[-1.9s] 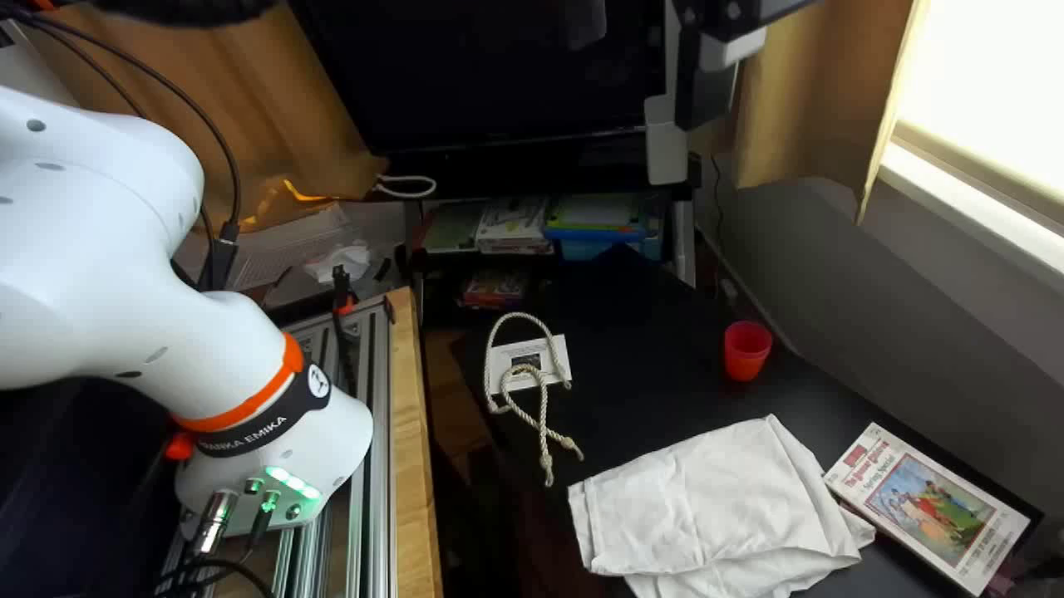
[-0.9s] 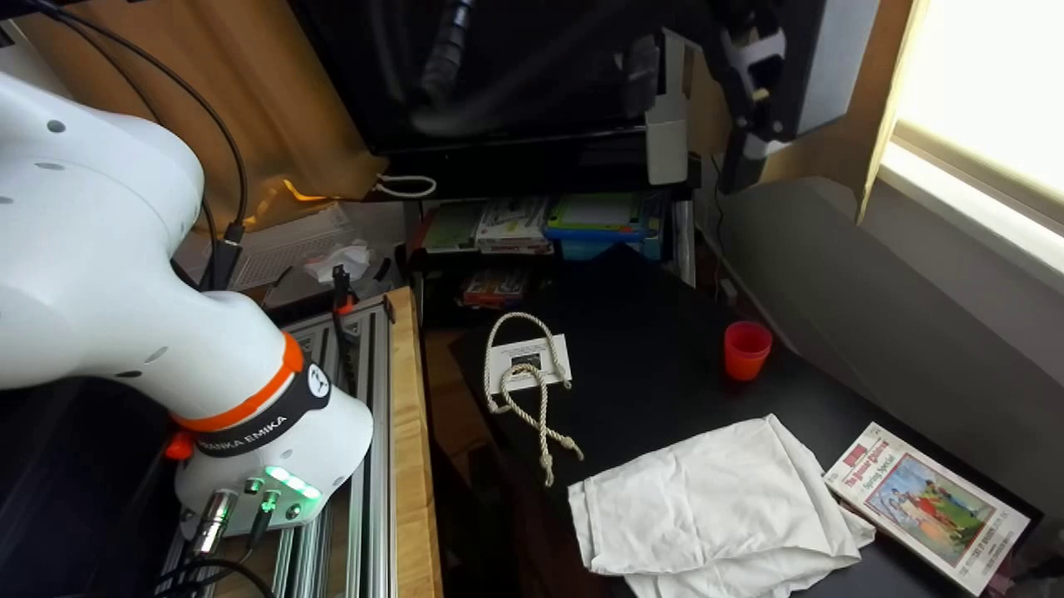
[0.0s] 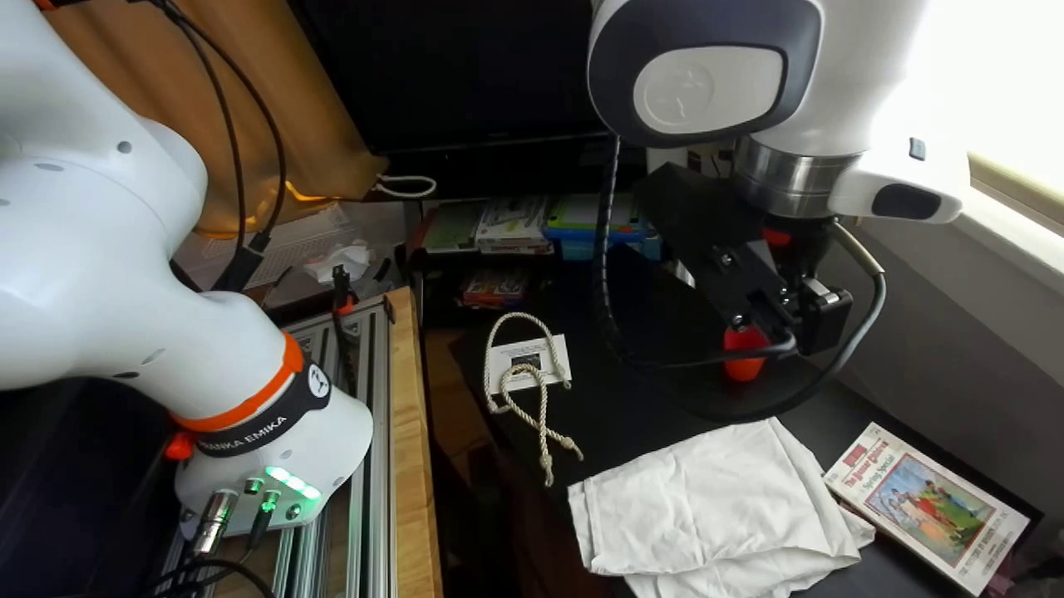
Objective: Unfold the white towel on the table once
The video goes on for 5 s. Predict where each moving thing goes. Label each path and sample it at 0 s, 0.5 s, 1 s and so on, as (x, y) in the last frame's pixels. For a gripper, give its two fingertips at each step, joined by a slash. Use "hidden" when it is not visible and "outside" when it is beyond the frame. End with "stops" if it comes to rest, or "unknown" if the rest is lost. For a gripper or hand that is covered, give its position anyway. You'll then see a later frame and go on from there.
gripper: (783, 353)/(729, 290) (787, 377)/(735, 312) (786, 447)/(737, 382) (802, 483)/(752, 423) (811, 491)/(761, 429) (821, 529)/(769, 468) (846, 543)/(791, 487) (860, 560)/(804, 504) (851, 552)/(822, 524) (848, 542)/(846, 541) (846, 519)/(845, 518)

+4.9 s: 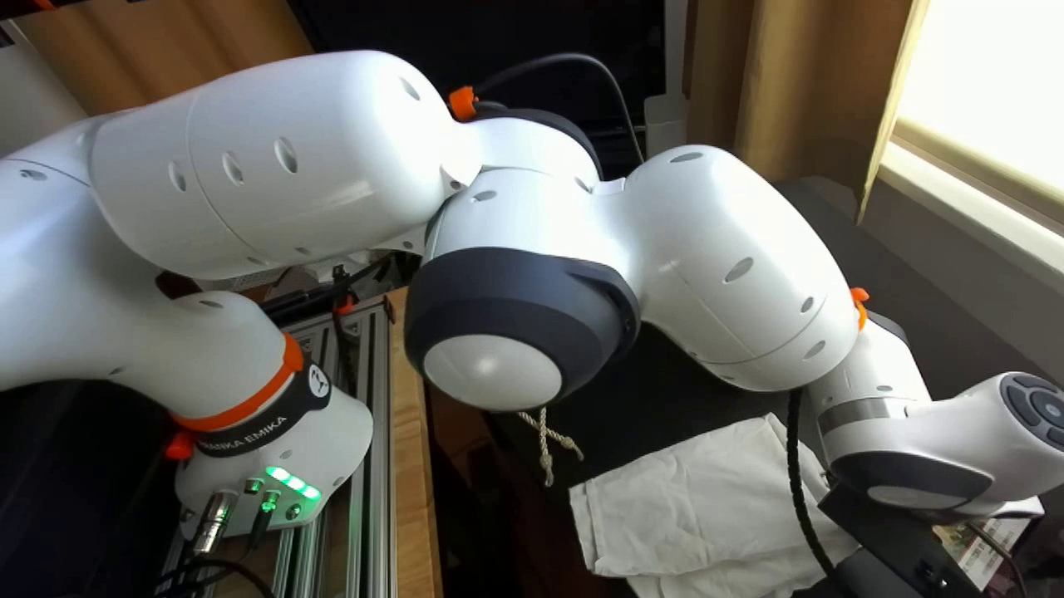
white towel: (718, 513) (720, 513) (721, 513) (721, 506) (720, 497) (716, 489) (711, 481) (707, 477) stops
gripper: (852, 530)/(850, 529) (828, 491)/(827, 489) (795, 449)/(793, 448) (737, 392)/(735, 391) (703, 362)/(702, 361) (704, 361)/(703, 360) (678, 329)/(677, 328) (674, 329)/(674, 328) (685, 319)/(685, 318) (689, 315)/(689, 314) (693, 318)/(691, 301)

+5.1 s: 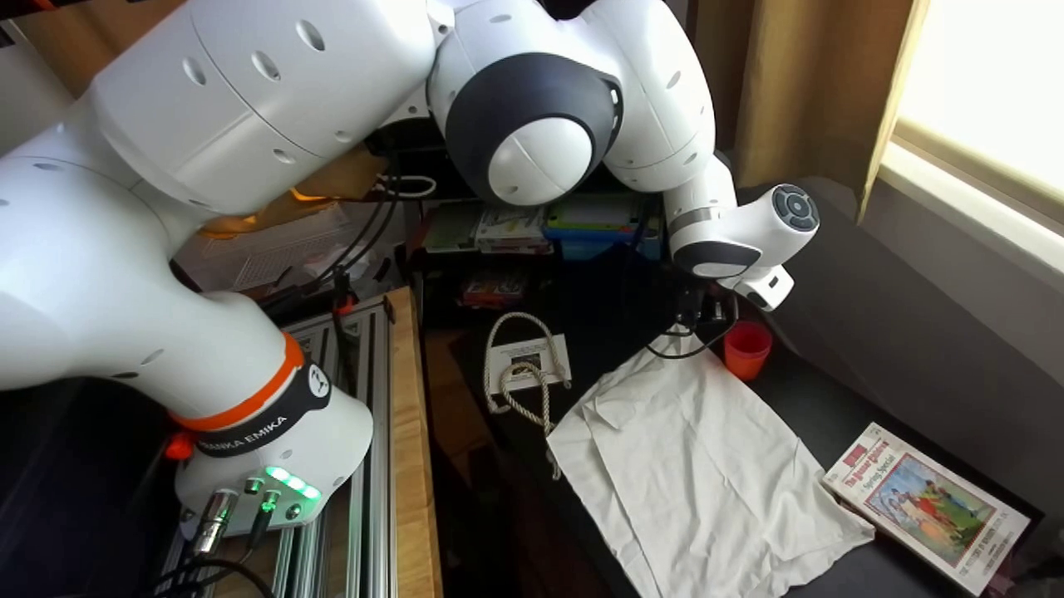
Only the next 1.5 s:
gripper: (695, 318)/(691, 295) (709, 319)/(692, 281) (737, 315)/(700, 282) (765, 309)/(709, 284)

